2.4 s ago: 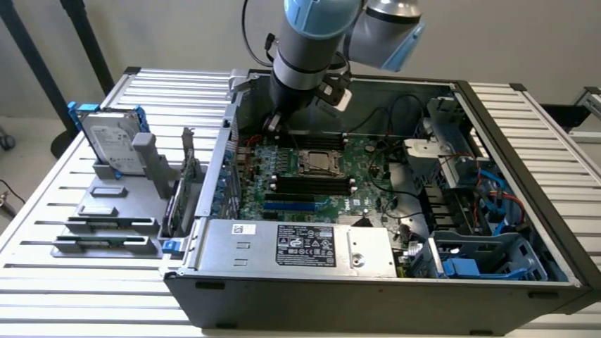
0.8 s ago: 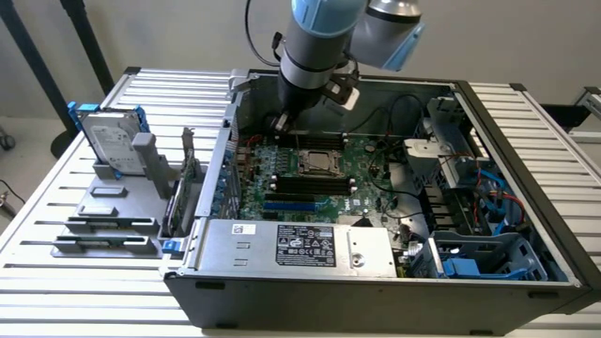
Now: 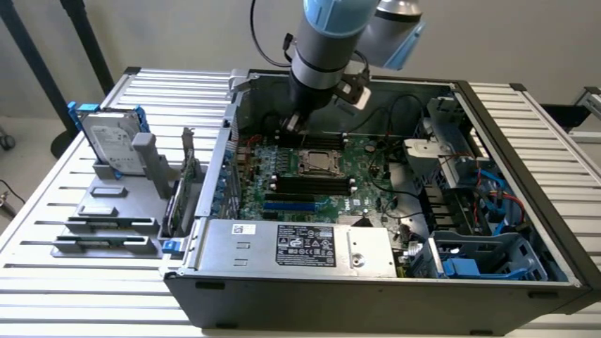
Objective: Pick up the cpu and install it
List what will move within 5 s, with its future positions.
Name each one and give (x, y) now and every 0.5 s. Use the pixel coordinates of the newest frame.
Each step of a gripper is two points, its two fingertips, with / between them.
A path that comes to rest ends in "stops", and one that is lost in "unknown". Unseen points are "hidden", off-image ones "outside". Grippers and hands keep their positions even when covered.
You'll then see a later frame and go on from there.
gripper: (298, 127)/(298, 127) (301, 128)/(301, 128) (302, 131)/(302, 131) (302, 133)/(302, 133) (301, 136)/(301, 135) (302, 138)/(302, 138) (302, 141)/(302, 140) stops

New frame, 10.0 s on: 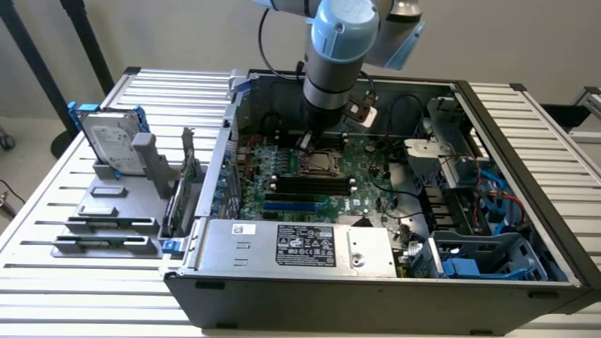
gripper: (311, 147)/(311, 146) (312, 147)/(312, 147) (314, 147)/(314, 147) (316, 147)/(316, 147) (319, 148)/(319, 147) (321, 148)/(321, 148) stops

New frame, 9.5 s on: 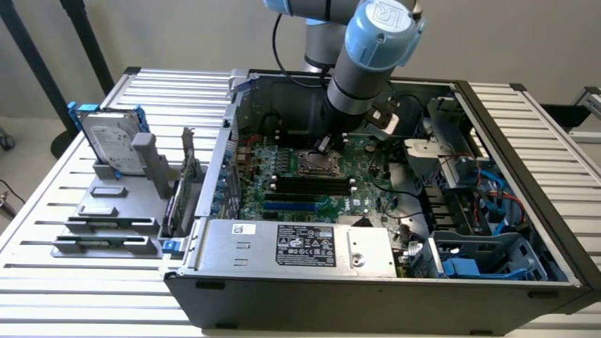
gripper: (325, 148)/(325, 148) (325, 149)/(325, 148) (325, 148)/(325, 148) (325, 149)/(325, 148) (326, 147)/(326, 147) (324, 143)/(324, 143) (320, 143)/(320, 143) (317, 144)/(318, 143) (315, 144)/(315, 144) stops

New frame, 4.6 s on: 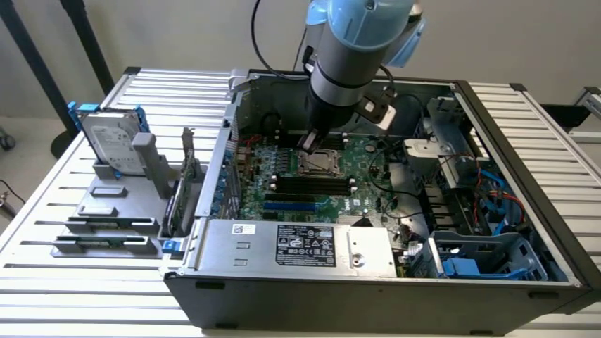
gripper: (314, 145)/(314, 145) (312, 147)/(313, 147) (311, 148)/(311, 148) (310, 149)/(311, 149) (310, 150)/(310, 150) (309, 151)/(309, 151) (308, 153)/(308, 152) (306, 155)/(307, 155) (306, 158)/(306, 158) stops

